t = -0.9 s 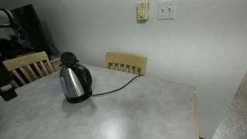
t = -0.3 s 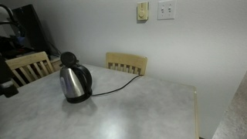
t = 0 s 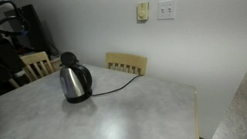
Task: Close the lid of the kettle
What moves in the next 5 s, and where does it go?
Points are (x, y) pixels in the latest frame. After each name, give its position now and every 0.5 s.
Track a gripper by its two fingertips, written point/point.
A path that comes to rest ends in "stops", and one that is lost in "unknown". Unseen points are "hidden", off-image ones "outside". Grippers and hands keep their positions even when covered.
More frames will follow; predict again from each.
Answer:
gripper: (27, 81)/(9, 79) (52, 67)/(33, 64) (66, 61)/(49, 58) (70, 63)/(54, 56) (72, 56)/(55, 49) (72, 54)/(64, 50) (71, 59)/(71, 58) (67, 64)/(67, 63) stops

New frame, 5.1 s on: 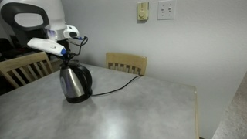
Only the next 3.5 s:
gripper: (67, 64)/(67, 64) (67, 64)/(66, 64) (65, 65)/(65, 65) (62, 62)/(62, 62) (61, 61)/(59, 61) (62, 60)/(51, 61) (61, 57)/(46, 58) (59, 56)/(44, 57)

